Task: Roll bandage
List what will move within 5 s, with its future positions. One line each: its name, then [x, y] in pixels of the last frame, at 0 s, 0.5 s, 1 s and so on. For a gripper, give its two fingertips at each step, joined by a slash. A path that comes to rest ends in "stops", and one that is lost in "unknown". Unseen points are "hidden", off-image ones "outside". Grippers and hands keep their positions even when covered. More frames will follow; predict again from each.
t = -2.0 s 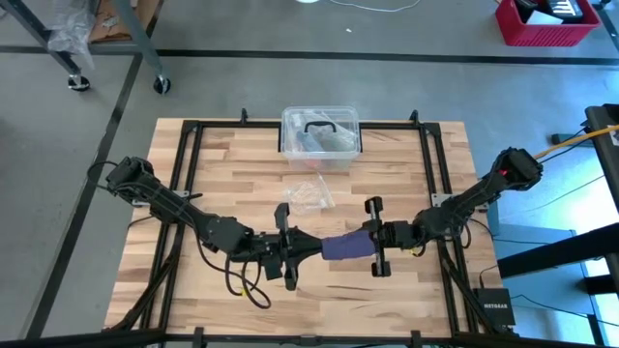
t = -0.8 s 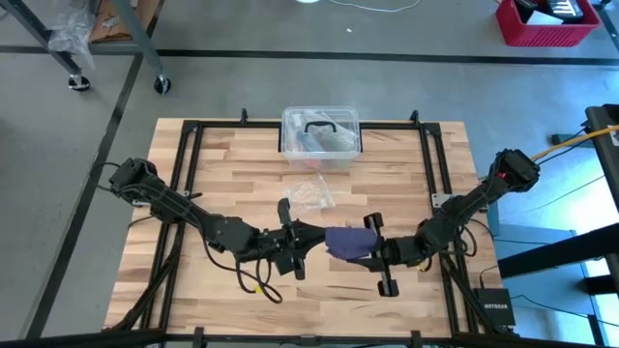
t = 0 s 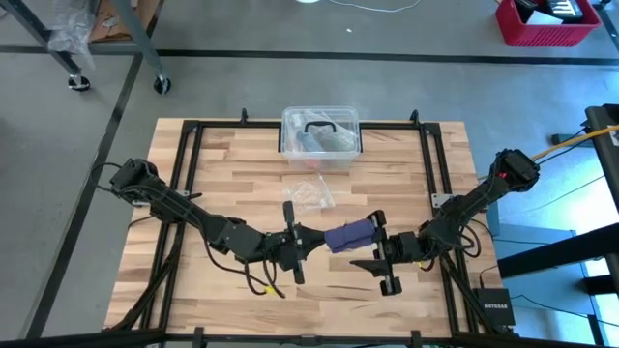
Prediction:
purple bandage: [349, 235] [343, 220] [310, 226] [295, 234] [295, 238] [293, 237] [291, 235] [287, 232] [289, 234] [288, 238] [279, 247]
robot's left gripper: [333, 236]/[333, 237] [337, 236]/[337, 236] [343, 242]/[343, 242] [336, 248]/[336, 249] [308, 249]/[308, 249] [287, 253]/[287, 254] [267, 240]/[267, 240] [278, 238]/[278, 238] [285, 240]/[286, 240] [291, 238]/[292, 239] [276, 261]/[276, 261]
robot's right gripper: [349, 260]/[346, 245] [340, 239]/[342, 225] [337, 240]/[340, 228] [336, 250]/[339, 238] [336, 255]/[338, 243] [321, 249]/[323, 238] [306, 246]/[307, 236] [301, 239]/[303, 228] [308, 244]/[309, 232] [315, 243]/[316, 232] [310, 245]/[311, 233]

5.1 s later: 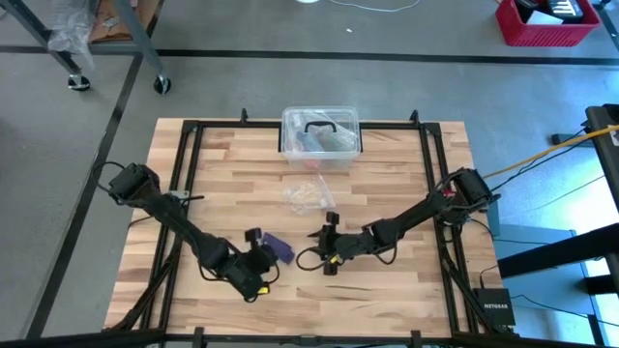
purple bandage: [278, 248] [282, 246] [280, 254] [278, 259] [279, 258] [277, 260] [275, 263] [274, 264] stops
robot's left gripper: [277, 257]/[277, 258] [290, 233]/[290, 234] [280, 251]/[280, 252] [276, 261]/[276, 262] [278, 255]/[278, 255] [274, 238]/[276, 244] [275, 248]/[278, 257] [277, 255]/[277, 258] [279, 264]/[279, 264] [272, 283]/[272, 284] [276, 285]/[276, 288]
robot's right gripper: [306, 247]/[307, 236] [292, 255]/[293, 244] [292, 260]/[292, 249] [288, 266]/[288, 255] stops

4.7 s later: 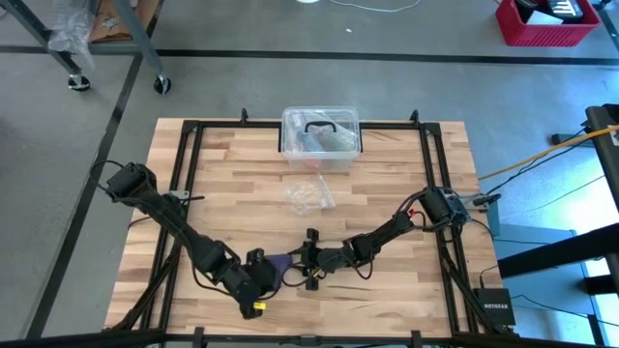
robot's left gripper: [273, 290]/[273, 290] [276, 283]/[276, 290] [267, 286]/[267, 296] [278, 250]/[280, 260] [276, 253]/[277, 263] [274, 252]/[276, 262] [264, 254]/[266, 264] [255, 255]/[257, 264] [254, 255]/[256, 265] [258, 252]/[258, 262] [251, 256]/[251, 266]

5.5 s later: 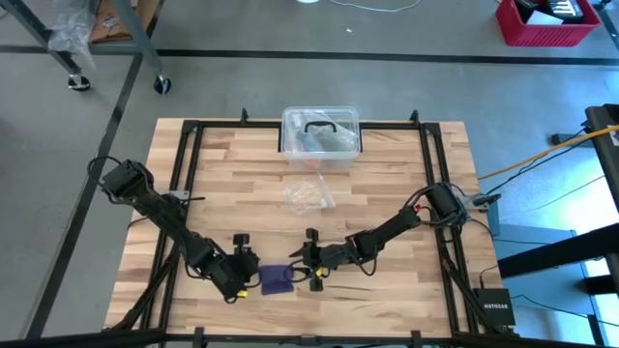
purple bandage: [277, 279] [281, 279] [284, 278] [283, 277] [282, 276] [285, 277] [293, 278] [297, 278] [298, 278] [306, 262] [318, 236]
robot's left gripper: [260, 259]/[260, 269] [264, 262]/[263, 272] [267, 262]/[266, 272] [264, 259]/[264, 269] [265, 256]/[265, 266] [271, 258]/[271, 269] [279, 256]/[279, 267] [288, 261]/[287, 271] [288, 269]/[288, 270] [293, 258]/[293, 258] [304, 226]/[304, 227]
robot's right gripper: [289, 266]/[289, 255] [291, 264]/[291, 253] [292, 262]/[293, 251] [293, 263]/[294, 251] [293, 262]/[293, 251] [293, 262]/[293, 251] [293, 263]/[293, 252] [293, 262]/[293, 251] [293, 261]/[294, 250] [318, 240]/[318, 228] [353, 238]/[353, 224]

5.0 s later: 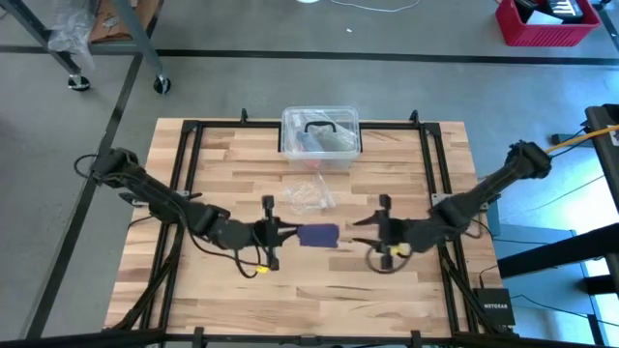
robot's left gripper: [304, 226]/[304, 227] [309, 222]/[309, 223] [304, 226]/[304, 226] [306, 232]/[306, 233] [307, 229]/[307, 229] [306, 225]/[306, 225] [306, 225]/[306, 226] [306, 225]/[306, 226] [306, 225]/[306, 226] [306, 223]/[306, 224] [303, 212]/[304, 213]
robot's right gripper: [353, 238]/[353, 224] [350, 244]/[349, 230] [345, 252]/[343, 239] [342, 255]/[340, 241] [342, 263]/[338, 249] [338, 264]/[335, 250] [338, 252]/[338, 238] [336, 252]/[335, 233] [333, 251]/[331, 237] [326, 252]/[326, 251] [324, 261]/[324, 261]

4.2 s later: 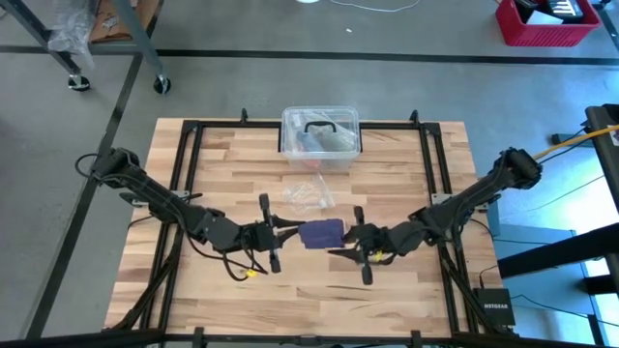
purple bandage: [321, 234] [320, 232] [319, 229] [320, 236] [319, 235] [319, 234] [319, 235] [320, 238] [320, 248] [319, 253] [319, 254]
robot's left gripper: [306, 224]/[306, 225] [305, 219]/[305, 219] [302, 213]/[302, 214] [303, 223]/[303, 224] [303, 223]/[303, 225] [304, 226]/[304, 227] [304, 225]/[304, 226] [304, 225]/[304, 226] [305, 243]/[305, 244] [303, 253]/[303, 254] [305, 249]/[305, 250]
robot's right gripper: [328, 251]/[327, 244] [327, 257]/[327, 257] [323, 257]/[323, 257] [327, 250]/[327, 245] [337, 255]/[336, 238] [338, 256]/[337, 240] [334, 258]/[332, 243] [326, 253]/[326, 252] [325, 244]/[325, 244] [327, 236]/[327, 235] [326, 244]/[327, 243]

